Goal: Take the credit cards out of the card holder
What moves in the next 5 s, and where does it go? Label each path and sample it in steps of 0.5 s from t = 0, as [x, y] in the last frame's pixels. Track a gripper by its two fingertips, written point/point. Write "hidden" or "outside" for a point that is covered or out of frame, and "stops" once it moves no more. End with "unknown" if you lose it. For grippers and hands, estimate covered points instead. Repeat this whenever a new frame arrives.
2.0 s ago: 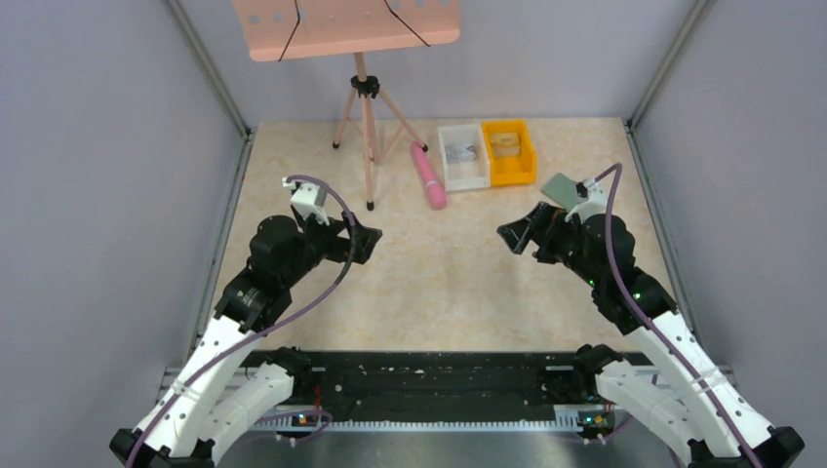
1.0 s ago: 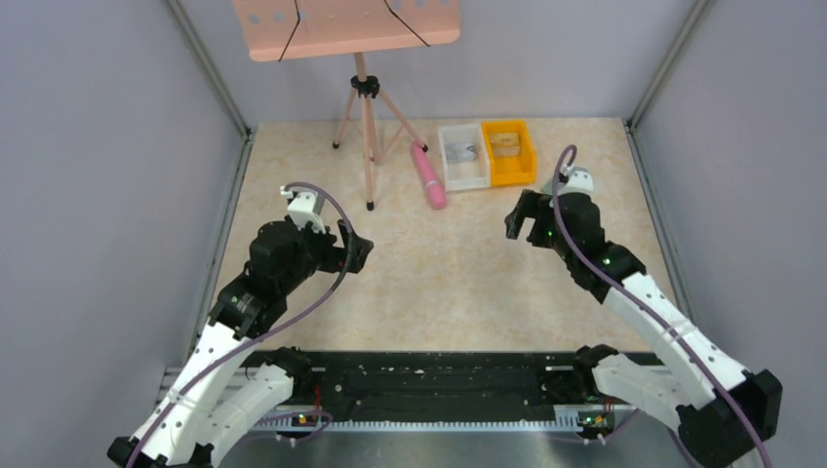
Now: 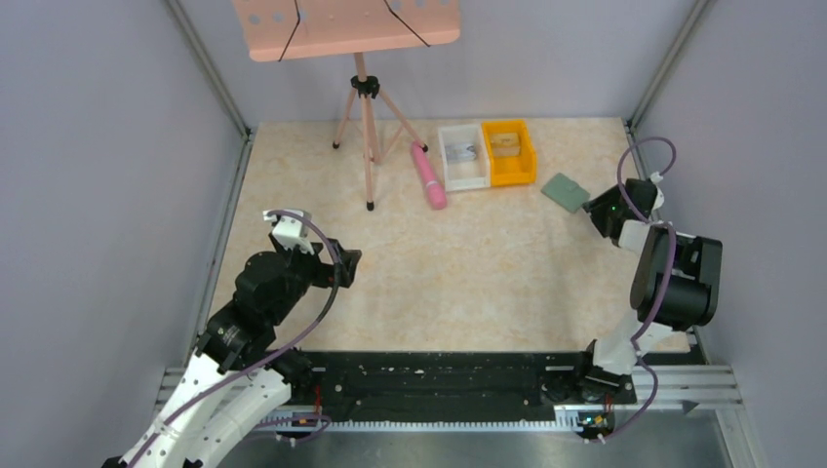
green card holder: [565, 193] [565, 193] [562, 190] [559, 212] [527, 244] [469, 285] [459, 296] [459, 296] [459, 296] [456, 299] [450, 306]
right gripper: [583, 206]/[593, 220] [578, 197]/[584, 207] [576, 199]/[582, 206] [574, 221]/[578, 228] [544, 250]/[548, 257] [488, 284]/[492, 291] [475, 284]/[487, 295] [486, 243]/[494, 257] [469, 264]/[485, 269] [460, 281]/[478, 284] [454, 297]/[472, 300]

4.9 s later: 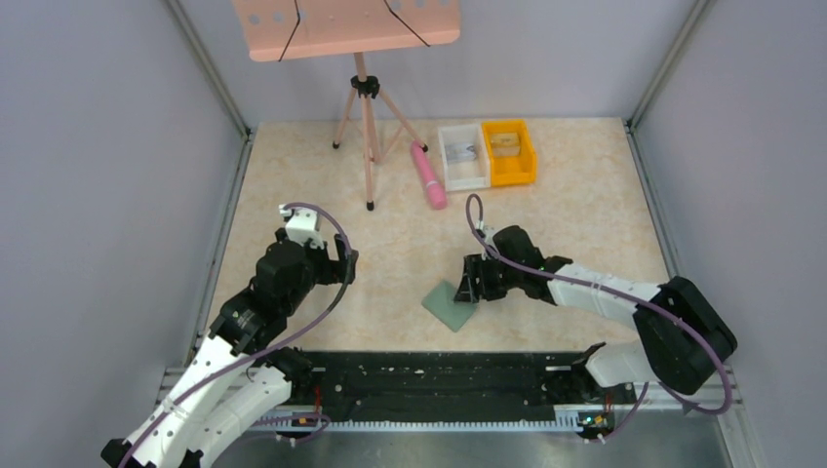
green card holder: [450, 306] [450, 306] [450, 306] [451, 308] [453, 311] [461, 315] [464, 315] stops
left gripper: [350, 283]/[358, 252] [349, 282]/[357, 252] [337, 279]/[340, 244] [351, 281]/[357, 252] [370, 284]/[382, 263] [395, 298]/[407, 290] [417, 312]/[426, 306] [434, 321]/[442, 314] [443, 321]/[450, 313] stops
right gripper: [455, 299]/[473, 301] [448, 288]/[463, 294] [437, 301]/[450, 305] [445, 307]/[456, 309] [453, 310]/[462, 312] [463, 309]/[471, 313] [467, 304]/[472, 309] [467, 305]/[472, 310] [464, 304]/[469, 308] [465, 305]/[470, 309] [472, 307]/[477, 313]

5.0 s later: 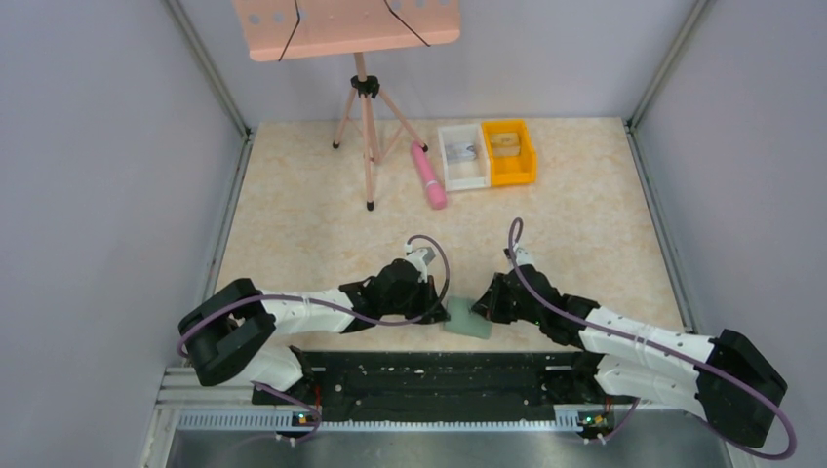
green card holder: [468, 317] [465, 317] [468, 319] [468, 318] [467, 315] [460, 313] [461, 297] stops
left gripper: [446, 322]/[451, 317] [443, 322]/[448, 317] [444, 323]/[450, 318] [445, 322]/[450, 317] [444, 319]/[450, 314] [436, 315]/[441, 310] [435, 294]/[440, 287] [430, 292]/[435, 286] [432, 301]/[438, 296] [433, 308]/[438, 303] [431, 309]/[436, 304]
right gripper: [472, 308]/[477, 313] [472, 301]/[486, 315] [459, 305]/[477, 319] [463, 312]/[476, 324] [470, 307]/[479, 320] [479, 302]/[487, 315] [482, 291]/[487, 298] [474, 291]/[478, 296] [472, 291]/[476, 295] [492, 295]/[496, 299] [494, 291]/[501, 299]

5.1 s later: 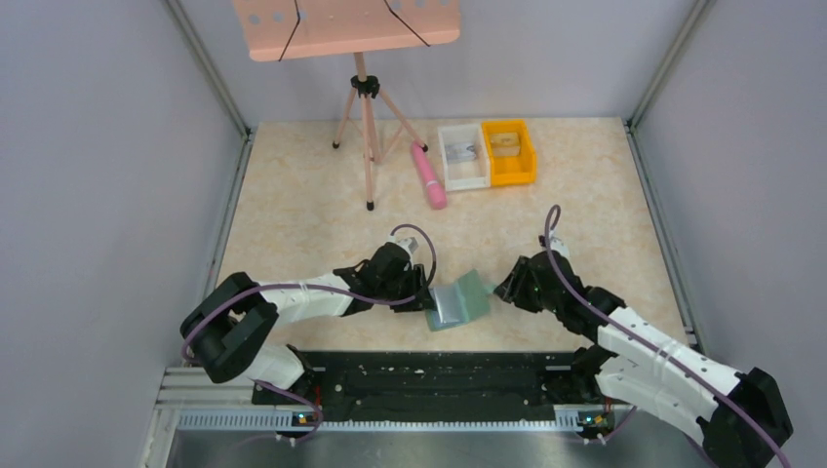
left gripper: [430, 309]/[435, 304] [445, 303]/[452, 297] [460, 297]/[469, 290] [474, 288]/[484, 284] [468, 286]/[477, 281] [445, 260]/[454, 254] [421, 290]/[428, 285] [435, 295]/[441, 291] [463, 283]/[469, 279] [463, 282]/[469, 278] [444, 258]/[450, 253]
right gripper: [494, 290]/[501, 299] [490, 288]/[500, 298] [486, 286]/[498, 298] [479, 296]/[492, 306] [473, 303]/[487, 312] [486, 310]/[492, 315] [487, 307]/[492, 312] [480, 288]/[485, 293] [474, 285]/[481, 292] [460, 298]/[474, 306] [464, 306]/[477, 313]

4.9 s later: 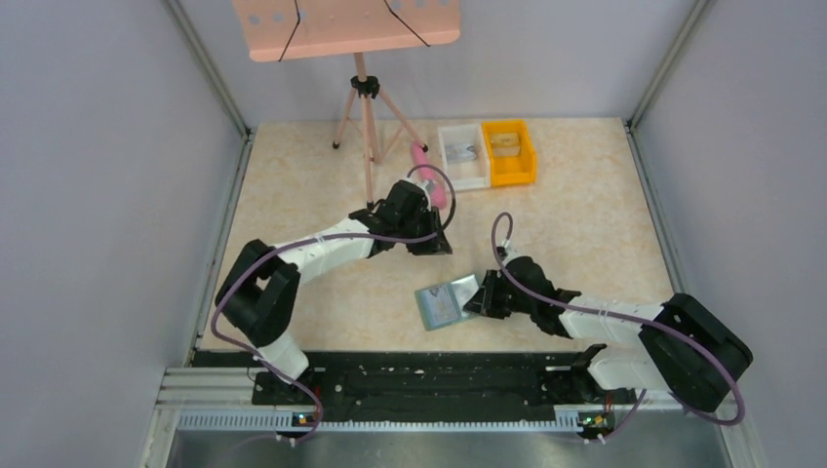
silver credit card: [438, 306] [439, 306] [439, 306] [440, 306] [441, 306] [442, 305] [443, 304] [446, 303] [451, 300] [457, 298] [467, 294]
left gripper: [446, 255]/[452, 249] [427, 283]/[433, 279] [417, 302]/[422, 298] [421, 304]/[426, 300] stops
right gripper: [464, 306]/[477, 313] [462, 306]/[475, 313] [459, 305]/[472, 311] [454, 299]/[467, 305] [451, 302]/[462, 306] [451, 300]/[456, 304] [451, 299]/[456, 302] [453, 296]/[457, 300] [458, 295]/[462, 299] [464, 294]/[467, 297] [475, 290]/[479, 294]

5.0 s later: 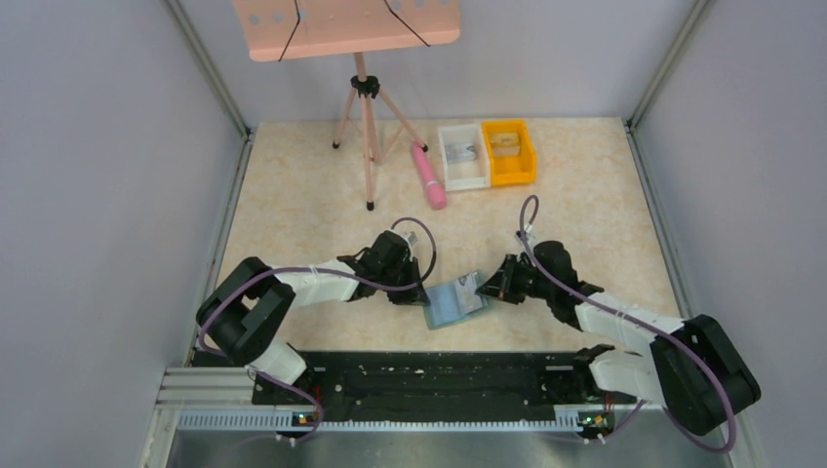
silver credit card: [468, 293] [470, 286] [472, 279] [472, 274] [470, 273] [459, 291] [448, 306] [450, 306] [452, 306] [457, 260] [464, 192]
left gripper: [425, 305]/[430, 301] [429, 296]/[435, 292] [432, 287]/[439, 282] [446, 280]/[453, 275] [462, 276]/[468, 271] [451, 292]/[457, 287] [442, 306]/[447, 303] [443, 306]/[448, 304] [445, 306]/[450, 304] [424, 297]/[430, 280] [392, 282]/[400, 245]
right gripper: [476, 290]/[479, 293] [478, 283]/[482, 287] [480, 277]/[484, 281] [481, 274]/[485, 278] [480, 273]/[484, 277] [475, 275]/[484, 279] [470, 277]/[483, 282] [467, 282]/[477, 288] [463, 290]/[468, 294] [466, 251]/[470, 255] [473, 189]/[477, 194]

